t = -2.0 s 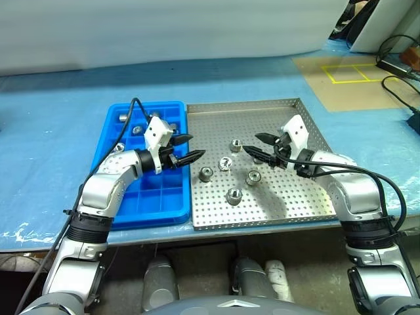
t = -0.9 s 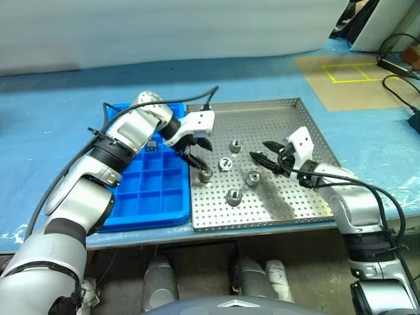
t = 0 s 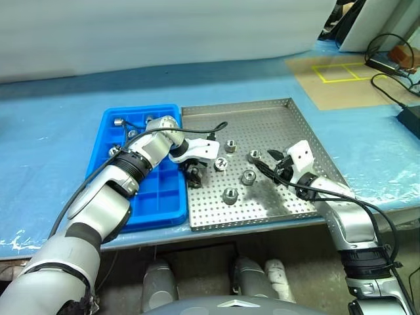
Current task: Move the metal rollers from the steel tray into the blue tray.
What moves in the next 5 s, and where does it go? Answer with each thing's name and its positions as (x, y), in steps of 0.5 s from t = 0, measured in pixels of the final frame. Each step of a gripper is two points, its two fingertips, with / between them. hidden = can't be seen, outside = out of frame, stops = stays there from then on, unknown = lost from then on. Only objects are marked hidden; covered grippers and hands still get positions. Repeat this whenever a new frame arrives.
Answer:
metal roller: (194, 173) (188, 167) (190, 172) (189, 171) (182, 164) (162, 159) (136, 171) (117, 180) (113, 185) (102, 191) (99, 194)
metal roller: (220, 164) (213, 165) (215, 165) (214, 165) (215, 165) (219, 166) (225, 166) (230, 167) (229, 166) (220, 164) (217, 165)
metal roller: (248, 177) (241, 177) (243, 178) (242, 177) (243, 177) (247, 178) (254, 179) (258, 180) (258, 180) (248, 178) (245, 177)
metal roller: (230, 146) (222, 146) (224, 146) (223, 146) (224, 146) (226, 146) hidden hidden (241, 147) (230, 146) (227, 146)
left gripper: (198, 184)/(205, 167) (189, 179)/(196, 162) (190, 186)/(198, 166) (189, 183)/(196, 166) (185, 174)/(190, 158) (169, 166)/(169, 150) (144, 175)/(138, 158) (127, 183)/(112, 161) (192, 151)/(182, 126) (225, 174)/(219, 152) (226, 178)/(220, 159)
right gripper: (253, 161)/(267, 151) (251, 158)/(265, 148) (249, 164)/(262, 154) (248, 163)/(261, 153) (240, 156)/(252, 145) (224, 148)/(233, 133) (209, 152)/(216, 135) (200, 152)/(206, 136) (235, 154)/(245, 140) (255, 154)/(269, 143) (257, 152)/(272, 141)

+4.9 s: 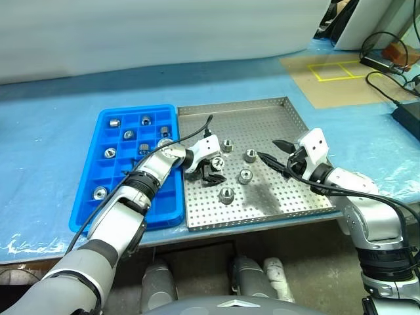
metal roller: (217, 164) (218, 167) (185, 168) (153, 169) (125, 167) (127, 164) (128, 161) (128, 161) (129, 162) stops
metal roller: (245, 177) (246, 178) (249, 178) (251, 179) (253, 179) (252, 179) (251, 178) stops
metal roller: (250, 156) (251, 157) (254, 157) (257, 157) (260, 157) (259, 157) (258, 156) stops
metal roller: (227, 146) (228, 146) (231, 146) (234, 146) (236, 147) (235, 146) (233, 146) stops
left gripper: (226, 179)/(220, 159) (226, 176)/(221, 161) (195, 176)/(189, 162) (163, 176)/(156, 162) (136, 172)/(128, 159) (138, 169)/(129, 157) (139, 166)/(130, 155) (160, 173)/(153, 160) (193, 187)/(191, 171) (227, 200)/(229, 182) (236, 200)/(236, 184)
right gripper: (257, 152)/(272, 141) (257, 152)/(272, 141) (248, 153)/(262, 141) (240, 154)/(252, 141) (233, 155)/(244, 141) (234, 156)/(245, 142) (235, 157)/(246, 143) (241, 161)/(252, 147) (251, 167)/(263, 154) (261, 173)/(274, 161) (261, 180)/(273, 166)

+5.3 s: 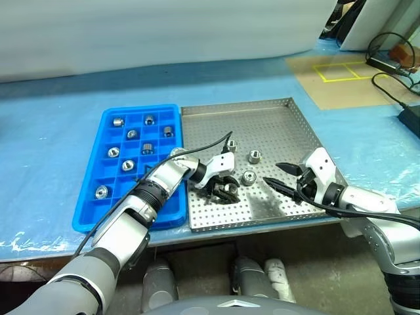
metal roller: (101, 192) (99, 194) (98, 194) hidden hidden (114, 184) hidden hidden hidden hidden (111, 186)
metal roller: (128, 165) (126, 168) (124, 168) (132, 164) (137, 162) (137, 161) hidden hidden (135, 161) stops
metal roller: (230, 190) (199, 183) (161, 175) (123, 180) (129, 200) (130, 203) (128, 204) stops
metal roller: (248, 178) (248, 179) (247, 179) (254, 180) (258, 181) (256, 180) (253, 179) (253, 179) (257, 179) (250, 169) (223, 151)
metal roller: (255, 157) (254, 157) (253, 157) (259, 159) (263, 160) (262, 159) (261, 158) (260, 157) stops
metal roller: (231, 146) (230, 146) (229, 146) (236, 147) (241, 147) (239, 146) (237, 146) (237, 146) (237, 146) (235, 146) (233, 146)
left gripper: (239, 200)/(240, 186) (209, 193)/(208, 178) (171, 184)/(169, 169) (136, 188)/(133, 172) (136, 207)/(130, 186) (169, 180)/(161, 158) (193, 174)/(184, 154) (204, 177)/(195, 159) (203, 178)/(194, 160) (186, 168)/(175, 149) (155, 156)/(143, 137)
right gripper: (262, 178)/(275, 164) (256, 175)/(268, 161) (248, 170)/(258, 156) (240, 166)/(248, 151) (237, 167)/(244, 152) (250, 172)/(258, 157) (248, 174)/(256, 159) (245, 178)/(252, 164) (245, 185)/(251, 171) (238, 175)/(244, 162) (212, 157)/(219, 143)

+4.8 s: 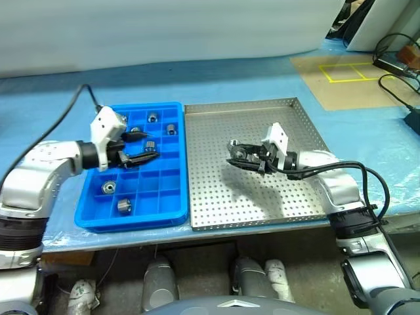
metal roller: (108, 188) (114, 183) (116, 180) hidden hidden (113, 184) (112, 185) (111, 185) (121, 179) (111, 181) (112, 178)
metal roller: (131, 163) (137, 159) (138, 158) hidden hidden hidden hidden (133, 161) (142, 157) (134, 159) (135, 159)
metal roller: (124, 206) (129, 202) (131, 200) (131, 200) (131, 200) (128, 202) (127, 203) (126, 203) (135, 198) (125, 201) (125, 200)
metal roller: (239, 154) (200, 145) (180, 148) (178, 155) (176, 161) (172, 162) (171, 163) (170, 163) (179, 160) hidden hidden
metal roller: (257, 157) hidden hidden hidden (266, 160) (262, 157) (262, 156) (224, 133) (171, 168) (163, 159) (142, 156)
metal roller: (233, 146) hidden hidden hidden (242, 148) (238, 146) (237, 146) (236, 147) hidden hidden hidden
left gripper: (159, 154)/(148, 135) (149, 158)/(135, 141) (145, 161)/(130, 145) (161, 163)/(147, 147) (177, 165)/(164, 149) (181, 164)/(169, 147) (180, 164)/(169, 148) (157, 156)/(144, 141) (143, 173)/(127, 158) (143, 173)/(127, 159) (142, 169)/(127, 155)
right gripper: (226, 160)/(234, 146) (189, 152)/(196, 138) (175, 153)/(181, 139) (213, 148)/(223, 133) (251, 143)/(264, 128) (253, 152)/(264, 140) (253, 156)/(263, 146) (215, 139)/(222, 127) (163, 177)/(169, 161) (154, 168)/(161, 153) (133, 164)/(141, 148)

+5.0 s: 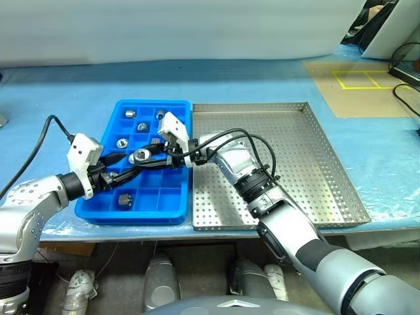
metal roller: (135, 159) (135, 158) (134, 159) (133, 159) (133, 159) (134, 159) (135, 159) (137, 157) (140, 156) (142, 156) (144, 156)
metal roller: (125, 200) (125, 200) (124, 201) (124, 201) (123, 201) (124, 201) (125, 200) (127, 199) (131, 199) (133, 197) (133, 195)
metal roller: hidden hidden hidden hidden (174, 162) (175, 162) (175, 161) (178, 161) (180, 161) stops
metal roller: (142, 156) (147, 167) (147, 171) (147, 176) (147, 181) (148, 181) (148, 180) (151, 180) (154, 178) (159, 177) (157, 175)
metal roller: hidden (240, 146) (239, 147) (238, 147) (238, 147) (240, 147) (241, 147) (187, 148) (170, 185) (175, 199) (177, 196)
left gripper: (142, 169)/(127, 155) (126, 165)/(110, 152) (134, 167)/(118, 153) (147, 165)/(132, 151) (157, 164)/(144, 150) (157, 165)/(144, 151) (157, 166)/(144, 152) (146, 178)/(134, 161) (154, 185)/(140, 168) (156, 180)/(142, 164) (178, 155)/(163, 141)
right gripper: (133, 164)/(141, 148) (140, 176)/(146, 159) (166, 162)/(174, 147) (199, 145)/(209, 132) (224, 133)/(236, 122) (227, 141)/(237, 132) (229, 150)/(238, 142) (173, 159)/(177, 143) (158, 195)/(164, 179) (161, 196)/(165, 180) (230, 123)/(241, 116)

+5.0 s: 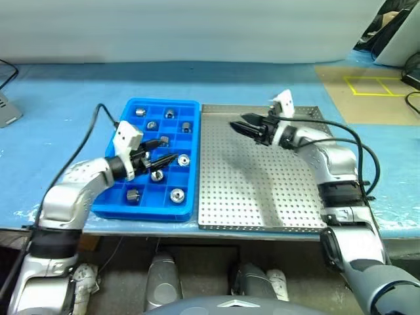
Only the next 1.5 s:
metal roller: (184, 160) (174, 162) stops
left gripper: (178, 155)/(163, 141) (197, 138)/(181, 129) (186, 138)/(170, 131) (190, 133)/(173, 124)
right gripper: (230, 123)/(241, 116) (246, 132)/(262, 129) (243, 131)/(260, 128) (236, 126)/(254, 123)

